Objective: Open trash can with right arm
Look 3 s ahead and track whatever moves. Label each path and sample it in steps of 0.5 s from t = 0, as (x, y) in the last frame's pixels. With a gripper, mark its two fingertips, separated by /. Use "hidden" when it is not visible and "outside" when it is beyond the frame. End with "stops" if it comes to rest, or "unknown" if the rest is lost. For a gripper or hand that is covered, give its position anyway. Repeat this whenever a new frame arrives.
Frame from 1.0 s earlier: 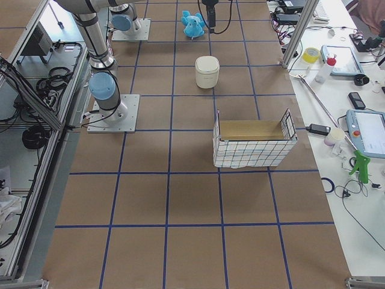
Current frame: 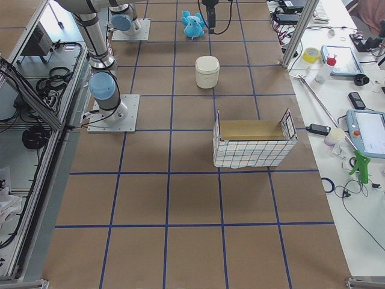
robot gripper: (212, 33)/(212, 31) (210, 34)/(210, 32) (210, 46)/(210, 45) (210, 51)/(210, 50) (210, 49)/(210, 48) (210, 47)/(210, 46) (211, 46)/(211, 45)

